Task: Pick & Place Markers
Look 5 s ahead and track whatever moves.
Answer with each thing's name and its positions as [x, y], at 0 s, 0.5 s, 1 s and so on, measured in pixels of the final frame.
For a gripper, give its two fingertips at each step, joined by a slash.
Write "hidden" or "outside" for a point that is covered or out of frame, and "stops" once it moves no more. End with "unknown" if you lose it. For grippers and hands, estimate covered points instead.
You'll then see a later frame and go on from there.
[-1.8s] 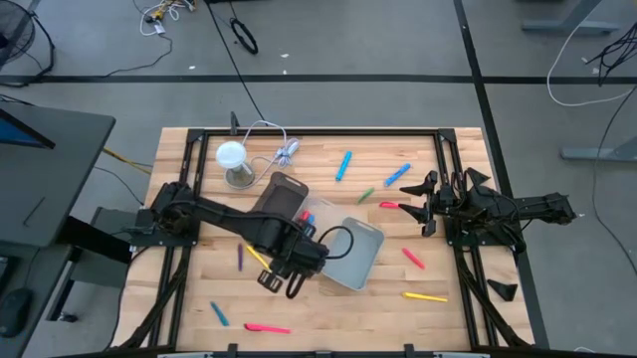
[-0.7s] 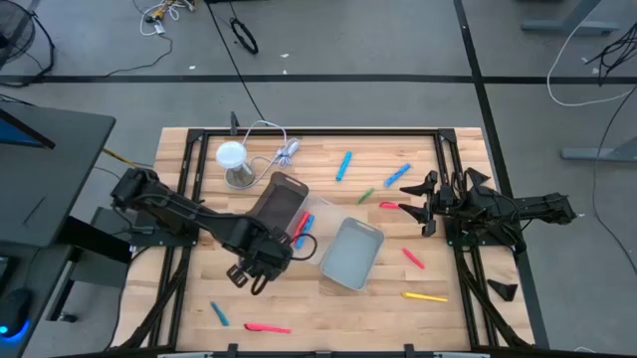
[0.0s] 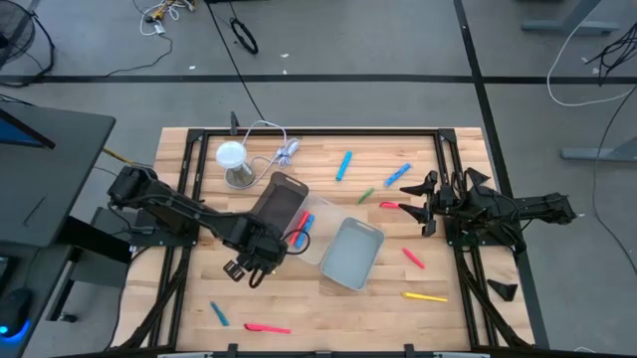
dark grey tray: [277, 204] [277, 203] [277, 203] [274, 204] [267, 208] [261, 211] stops
robot's left gripper: [265, 256]/[257, 263] [265, 258]/[258, 266] [266, 258]/[260, 265] [265, 257]/[259, 264] [260, 267]/[253, 274] [259, 266]/[253, 273] [258, 265]/[252, 272] [257, 271]/[251, 278] [261, 270]/[254, 277] [261, 276]/[254, 283] [255, 286]/[255, 286]

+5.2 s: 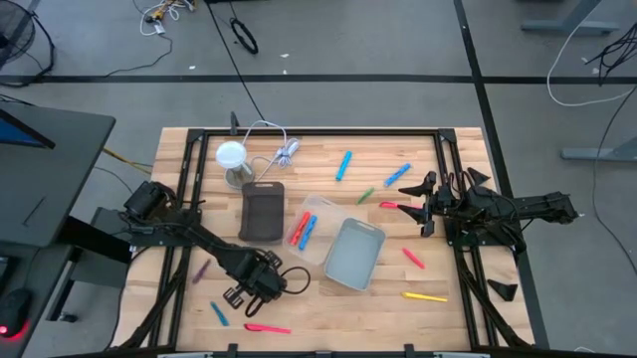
robot's left gripper: [258, 286]/[257, 287] [261, 283]/[260, 283] [272, 271]/[272, 272] [271, 247]/[271, 247] [274, 231]/[273, 231] [277, 221]/[276, 221] [276, 224]/[275, 224] [277, 225]/[274, 225] [278, 222]/[272, 223] [275, 214]/[270, 218] [265, 219]/[264, 225]

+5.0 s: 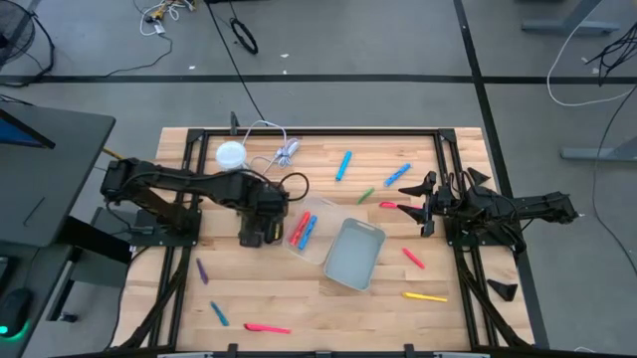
robot's left gripper: [265, 219]/[264, 225] [262, 233]/[262, 239] [253, 262]/[252, 268] [254, 296]/[252, 303] [268, 319]/[266, 326] [267, 329]/[266, 336] [271, 328]/[270, 335] [272, 326]/[271, 333] [272, 330]/[272, 330] [270, 324]/[270, 324] [269, 305]/[269, 306]

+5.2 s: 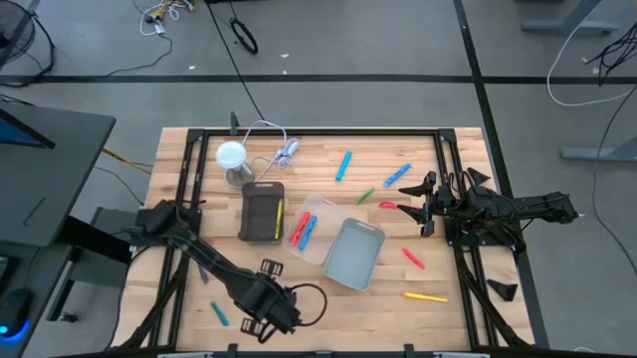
pink pen: hidden hidden [242, 283] [260, 263] hidden hidden hidden hidden hidden hidden hidden
robot's left gripper: [267, 298]/[266, 299] [257, 289]/[256, 290] [250, 291]/[249, 291] [263, 269]/[262, 269] [270, 231]/[270, 231] [279, 209]/[278, 209] [272, 213]/[271, 213] [272, 220]/[271, 220] [273, 221]/[268, 221] [277, 213]/[271, 215] [276, 205]/[273, 210]

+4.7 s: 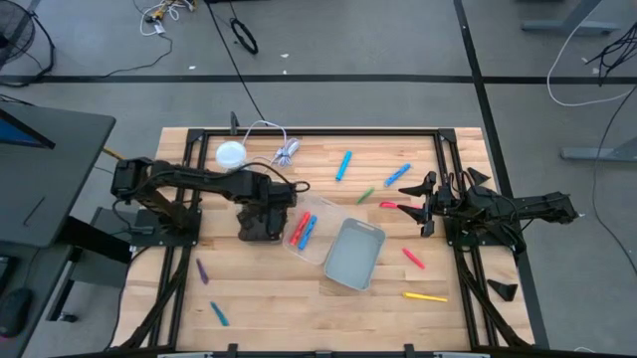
robot's left gripper: [279, 210]/[274, 213] [272, 203]/[272, 209] [265, 209]/[267, 213] [260, 215]/[263, 219] [246, 231]/[250, 235] [237, 246]/[240, 250] [225, 263]/[230, 266] [220, 271]/[225, 272] [222, 272]/[224, 277] [216, 280]/[212, 286] [213, 287]/[208, 292]

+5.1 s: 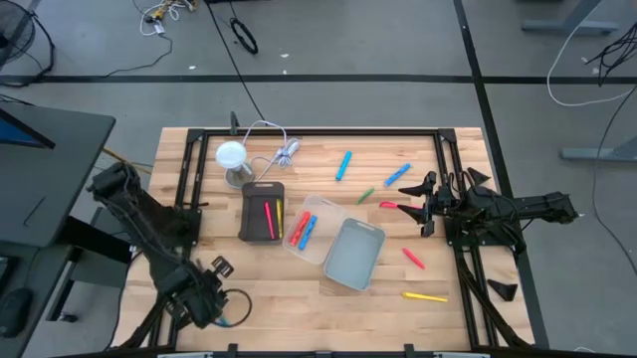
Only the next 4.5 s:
teal crayon: [219, 313] [219, 313] hidden hidden hidden hidden hidden hidden [291, 275] [320, 253]
robot's left gripper: [212, 291]/[207, 296] [211, 311]/[206, 315] [216, 306]/[210, 310] [219, 307]/[212, 312] [219, 304]/[212, 310] [216, 308]/[214, 309] [223, 307]/[222, 308] [249, 289]/[248, 290] [286, 278]/[285, 279] [317, 258]/[317, 259]
robot's right gripper: [397, 205]/[398, 191] [397, 205]/[398, 191] [397, 205]/[398, 191] [397, 205]/[398, 191] [397, 205]/[398, 191] [397, 205]/[398, 191] [397, 205]/[398, 191] [397, 205]/[398, 191] [397, 204]/[398, 190] [410, 193]/[410, 179]

